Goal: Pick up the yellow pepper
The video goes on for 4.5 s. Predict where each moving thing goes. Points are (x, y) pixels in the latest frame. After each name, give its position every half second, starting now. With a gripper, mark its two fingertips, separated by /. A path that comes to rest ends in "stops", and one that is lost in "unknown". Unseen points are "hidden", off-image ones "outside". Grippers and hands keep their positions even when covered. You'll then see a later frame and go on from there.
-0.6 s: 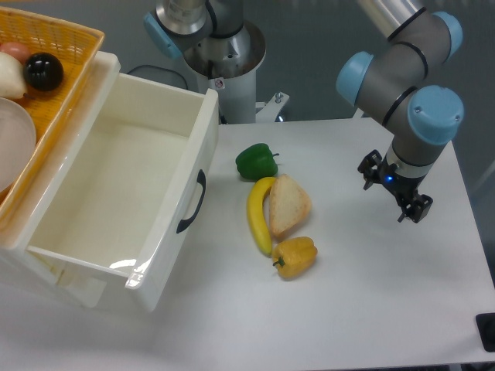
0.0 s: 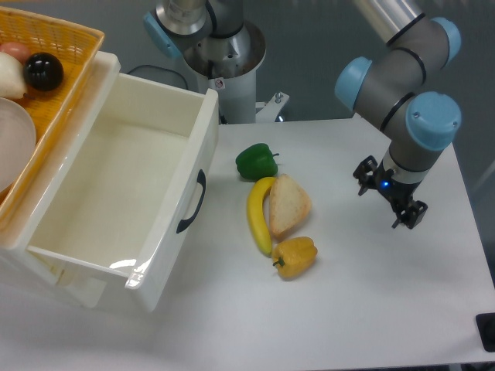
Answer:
yellow bell pepper: (295, 257) (295, 257) (295, 257) (293, 257) (290, 257) (294, 255) (316, 249) (339, 242) (363, 231) (389, 217)
gripper: (398, 221)/(366, 191) (376, 241)/(342, 213) (345, 260)/(313, 231) (322, 266)/(291, 237) (310, 265)/(281, 236) (298, 262)/(276, 241) (305, 263)/(292, 251) (345, 249)/(330, 238) (375, 233)/(361, 225) (402, 218)/(387, 209)

